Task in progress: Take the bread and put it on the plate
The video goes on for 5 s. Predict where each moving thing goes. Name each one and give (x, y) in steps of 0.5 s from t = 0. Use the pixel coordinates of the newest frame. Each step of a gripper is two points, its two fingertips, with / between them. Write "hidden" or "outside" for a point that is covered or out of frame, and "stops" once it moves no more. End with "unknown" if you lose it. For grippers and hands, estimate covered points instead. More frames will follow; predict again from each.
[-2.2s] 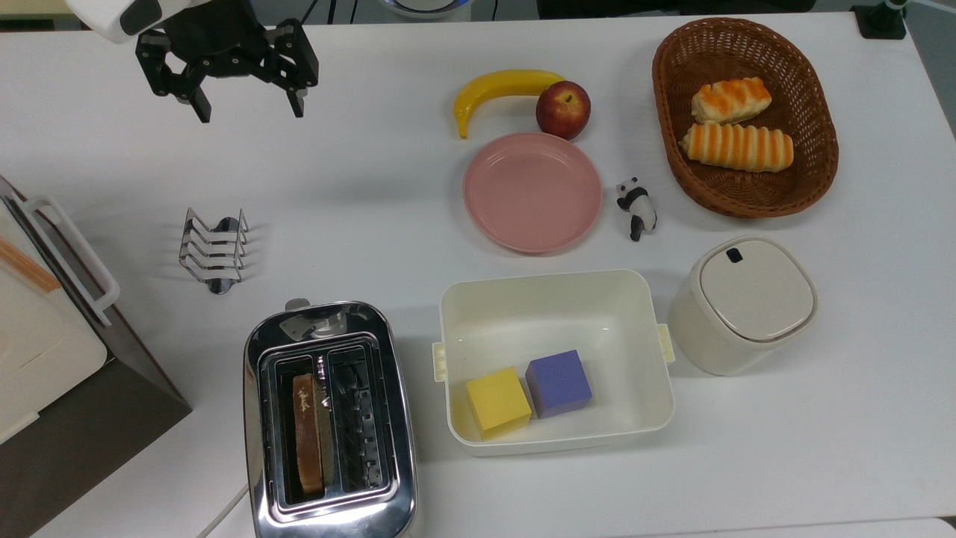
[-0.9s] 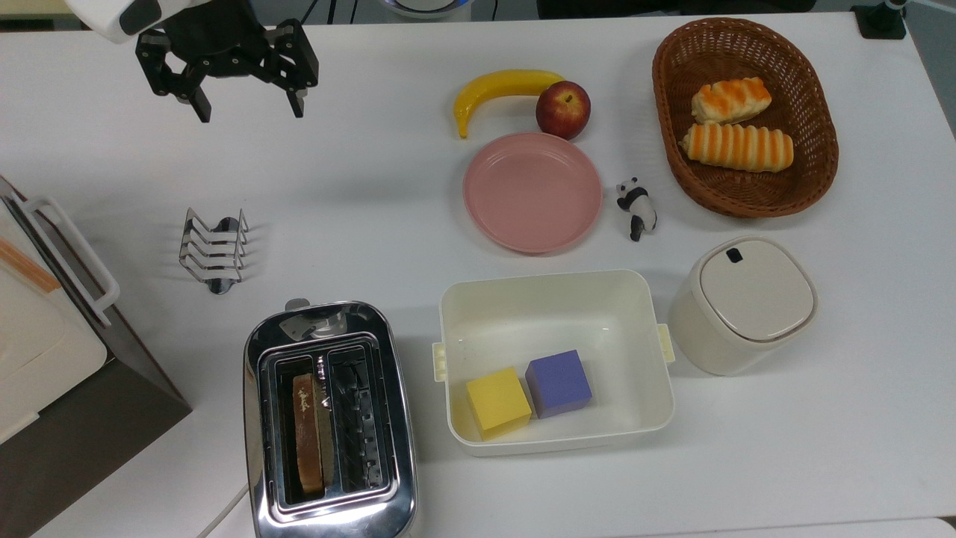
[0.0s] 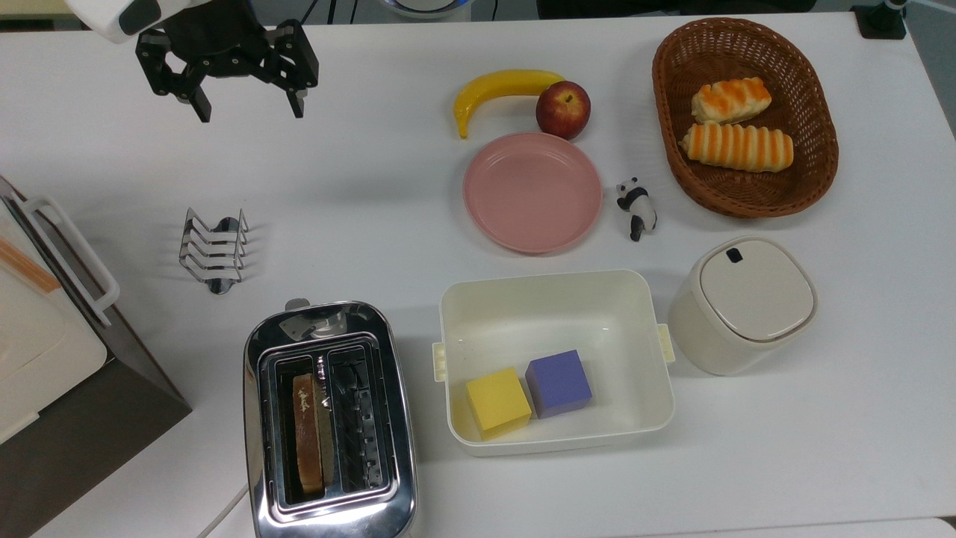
slice of bread: (311, 429) (311, 429) (311, 429) (311, 429) (311, 429) (311, 429) (314, 431) (312, 434) (288, 429) (251, 388) (334, 284)
gripper: (211, 116)/(296, 112) (207, 123)/(293, 120) (195, 161)/(285, 160) (194, 232)/(287, 235) (218, 308)/(311, 311) (256, 354)/(348, 354) (285, 381)/(359, 380) (309, 389)/(319, 389) (287, 382)/(297, 383) (247, 316)/(256, 317) (325, 217)/(333, 218)

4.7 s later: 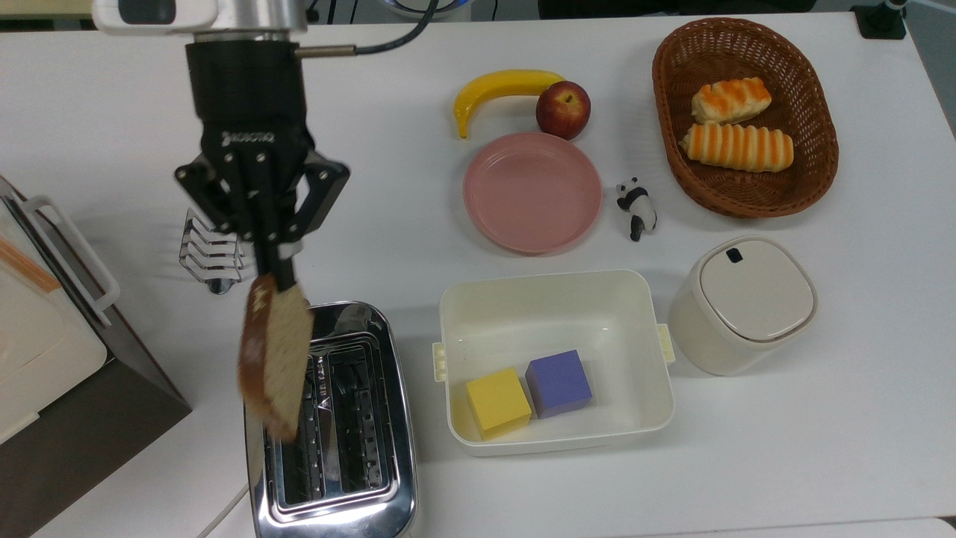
slice of bread: (276, 356) (369, 240) (460, 203) (527, 183) (552, 176) (572, 164) (582, 198) (589, 233) stops
gripper: (271, 287)/(280, 287) (354, 193)/(362, 193) (468, 166)/(475, 166) (525, 150)/(531, 149) (545, 153)/(551, 152) (574, 133)/(579, 131) (554, 142)/(588, 131) (498, 155)/(558, 138) (468, 156)/(539, 138) (489, 184)/(560, 177) (533, 215)/(599, 220)

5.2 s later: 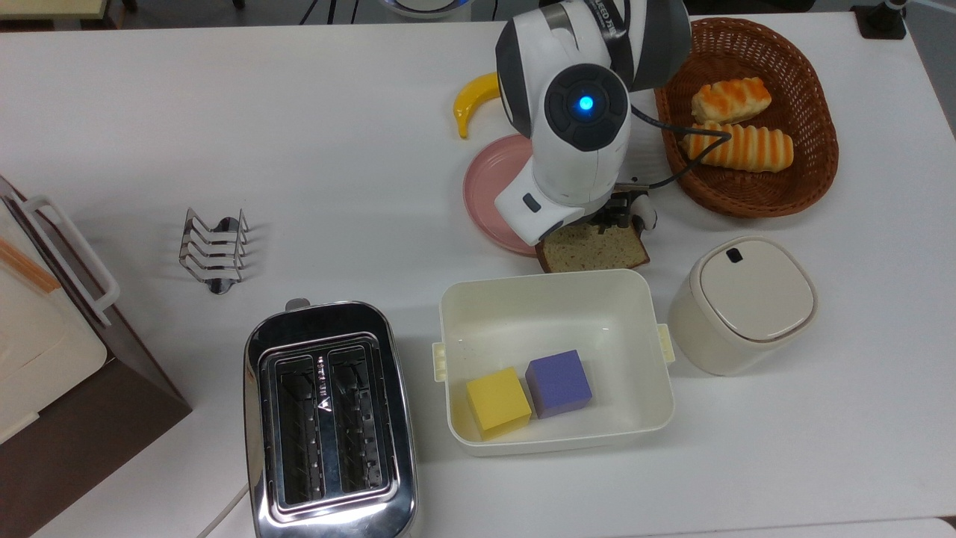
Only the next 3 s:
slice of bread: (592, 238) (599, 241) (602, 241) (591, 238) (578, 211) (564, 173) (535, 187)
gripper: (536, 221)/(601, 226) (550, 225)/(586, 228) (567, 227)/(569, 228) (566, 225)/(568, 225) (555, 186)/(557, 186) (540, 140)/(541, 140) (497, 132)/(536, 130)

